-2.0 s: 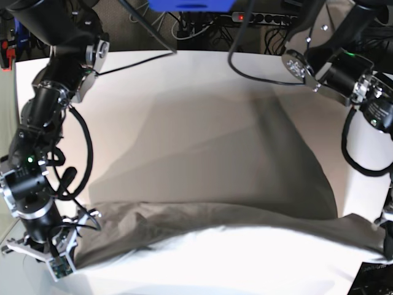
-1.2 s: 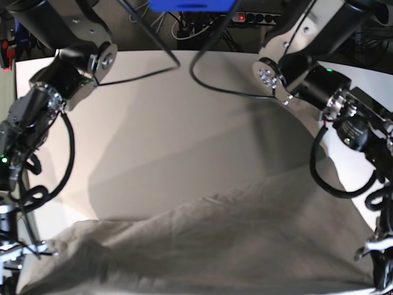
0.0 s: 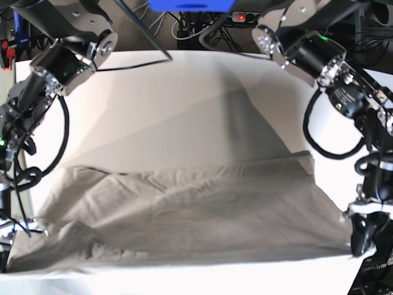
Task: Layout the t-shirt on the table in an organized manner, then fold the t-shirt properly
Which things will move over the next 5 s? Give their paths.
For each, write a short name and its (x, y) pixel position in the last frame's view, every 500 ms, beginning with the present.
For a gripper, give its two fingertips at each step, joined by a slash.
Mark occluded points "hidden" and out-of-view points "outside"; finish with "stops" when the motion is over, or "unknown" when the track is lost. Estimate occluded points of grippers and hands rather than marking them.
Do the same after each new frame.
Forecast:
beige t-shirt: (187, 216) (174, 196) (174, 189) (168, 194) (164, 211) (168, 216) (179, 208) (183, 207) (183, 207) (183, 207) (184, 202)
robot's left gripper: (360, 252)/(358, 253) (353, 221)/(352, 221) (355, 199)/(354, 200) (316, 261)/(314, 261) outside (288, 288)/(287, 288) (296, 274)/(288, 274) (303, 248)/(275, 247) (306, 186)/(279, 184) (297, 183)/(270, 181) (286, 177)/(285, 177)
robot's right gripper: (1, 273)/outside outside outside (2, 269)/(0, 269) outside (70, 288)/(68, 289) (80, 264)/(62, 269) (73, 209)/(55, 217) (78, 168)/(58, 178) (83, 156)/(62, 168) (74, 157)/(52, 168)

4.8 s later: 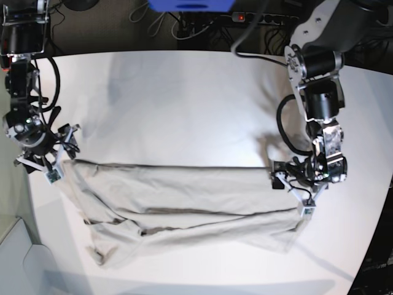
beige t-shirt: (183, 206) (187, 197) (206, 181) (221, 177) (208, 177) (203, 168) (199, 167) (198, 168) stops
robot's left gripper: (298, 182)/(273, 180) (301, 164)/(300, 164) (338, 158)/(337, 157) (345, 147)/(344, 146) (356, 172)/(355, 171) (359, 183)/(357, 182) (342, 175)/(341, 174) (338, 179)/(332, 178) (361, 181)/(326, 173) (369, 175)/(334, 168) (370, 172)/(335, 165)
robot's right gripper: (74, 157)/(53, 168) (79, 157)/(58, 168) (109, 147)/(91, 163) (122, 147)/(110, 161) (94, 138)/(93, 139) (74, 191)/(73, 192) (95, 191)/(94, 192) (96, 193)/(90, 202) (80, 196)/(70, 207) (137, 140)/(120, 158) (137, 137)/(120, 150)

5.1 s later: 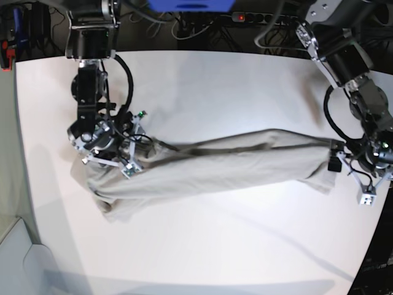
beige t-shirt: (195, 169) (192, 165) (187, 158) (177, 144) (172, 139) (171, 138) (170, 138) (171, 136) (172, 134) (176, 133) (176, 131)
robot's left gripper: (370, 172)/(334, 165) (369, 173)/(334, 166) (368, 172)/(333, 166) (374, 176)/(338, 169) (371, 153)/(335, 145) (333, 149)/(299, 142) (311, 151)/(295, 150) (300, 149)/(299, 149) (308, 139)/(307, 139) (320, 149)/(319, 149) (318, 131)/(317, 130)
robot's right gripper: (138, 138)/(121, 150) (135, 145)/(132, 147) (105, 142)/(104, 143) (112, 80)/(111, 82) (102, 75)/(96, 87) (105, 80)/(97, 93) (105, 82)/(97, 95) (71, 106)/(62, 117) (88, 205)/(77, 215) (134, 193)/(117, 209) (137, 191)/(120, 205)

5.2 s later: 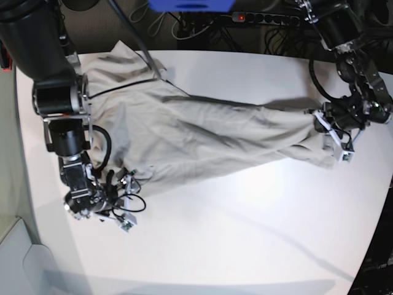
beige t-shirt: (177, 130) (177, 130) (176, 141) stops
robot's left gripper: (318, 128)/(317, 128) (318, 132)/(317, 132) (318, 110)/(317, 110) (316, 108)/(315, 108) (317, 107)/(315, 107) (317, 122)/(290, 113) (322, 162)/(296, 161) (265, 177)/(265, 177) (283, 241)/(282, 241) (300, 284)/(300, 284) (288, 217)/(288, 217)
robot's right gripper: (137, 188)/(121, 201) (138, 189)/(136, 190) (111, 236)/(109, 237) (99, 246)/(97, 247) (106, 237)/(89, 242) (98, 207)/(81, 217) (102, 186)/(84, 197) (105, 174)/(87, 185) (105, 173)/(87, 185) (110, 183)/(91, 194) (114, 185)/(95, 195)

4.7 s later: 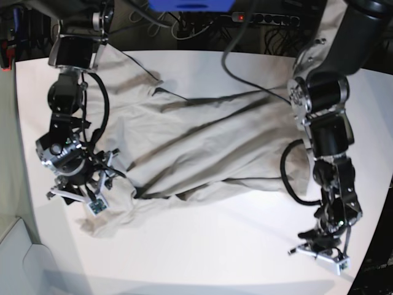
beige t-shirt: (178, 141) (179, 142) (192, 141) (224, 136) (229, 134) (229, 129) (230, 122) (229, 122) (231, 121) (239, 120) (244, 120)
robot's left gripper: (312, 259)/(312, 259) (288, 182)/(288, 182) (298, 164)/(298, 164) (349, 151)/(349, 151) (332, 189)/(332, 189) (267, 178)/(267, 178) (261, 148)/(261, 148) (277, 127)/(277, 127) (286, 128)/(286, 128) (318, 124)/(318, 124) (318, 124)/(318, 124)
robot's right gripper: (108, 187)/(89, 198) (114, 185)/(95, 196) (105, 177)/(86, 186) (143, 171)/(125, 184) (151, 146)/(145, 152) (146, 121)/(145, 122) (130, 137)/(129, 138) (136, 125)/(133, 128) (135, 139)/(118, 158) (170, 163)/(156, 182) (195, 145)/(183, 164)

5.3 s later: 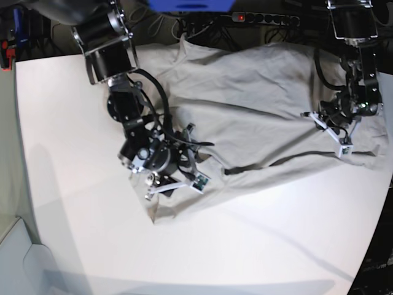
beige t-shirt: (244, 120) (244, 120) (244, 120) (244, 120) (241, 123) (239, 127) stops
robot's left gripper: (318, 124)/(318, 124) (318, 126)/(318, 126) (318, 126)/(318, 126) (318, 126)/(318, 126) (318, 126)/(318, 126) (317, 127)/(317, 127) (317, 129)/(317, 129) (315, 127)/(315, 127) (312, 160)/(312, 160) (292, 160)/(292, 160) (299, 163)/(299, 163)
robot's right gripper: (194, 160)/(181, 180) (184, 158)/(174, 174) (175, 162)/(168, 172) (173, 176)/(172, 177) (175, 231)/(174, 232) (217, 253)/(217, 254) (215, 270)/(206, 279) (191, 248)/(173, 263) (181, 178)/(181, 179) (185, 159)/(184, 160) (187, 151)/(187, 151)

